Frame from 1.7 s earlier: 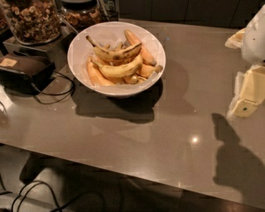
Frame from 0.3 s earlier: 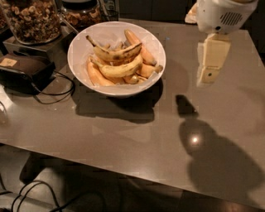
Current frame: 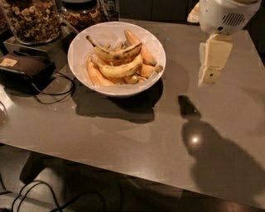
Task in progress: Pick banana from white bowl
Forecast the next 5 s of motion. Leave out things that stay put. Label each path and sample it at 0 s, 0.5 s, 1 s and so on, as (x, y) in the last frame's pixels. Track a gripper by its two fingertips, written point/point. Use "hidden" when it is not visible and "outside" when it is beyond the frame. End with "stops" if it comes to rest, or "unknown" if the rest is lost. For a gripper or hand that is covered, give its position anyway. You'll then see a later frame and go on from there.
robot gripper: (203, 86)/(188, 20) (187, 85)/(173, 22) (174, 80)/(160, 20) (164, 74)/(150, 19) (155, 69)/(144, 24) (147, 64)/(138, 29) (143, 63)/(135, 31) (140, 64)/(132, 36) (136, 67)/(129, 43) (132, 70)/(126, 49) (130, 73)/(124, 53)

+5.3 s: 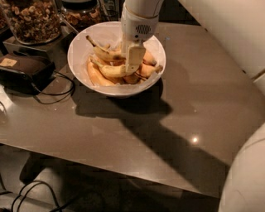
yellow banana: (119, 69) (119, 69) (119, 69) (119, 69) (120, 69) (121, 67) (125, 63) (133, 60) (136, 59) (140, 59) (143, 64)
brown-spotted banana: (115, 52) (115, 52) (115, 52) (115, 52) (115, 52) (117, 52) (119, 51) (125, 52) (132, 57) (139, 64) (139, 66)
robot gripper: (129, 75)/(123, 55) (129, 77)/(123, 59) (129, 80)/(123, 62) (128, 81)/(123, 64) (127, 79)/(123, 65) (129, 77)/(125, 63) (132, 73)/(129, 60) (139, 70)/(136, 56) (142, 71)/(138, 56) (144, 73)/(140, 56) (148, 79)/(145, 61)

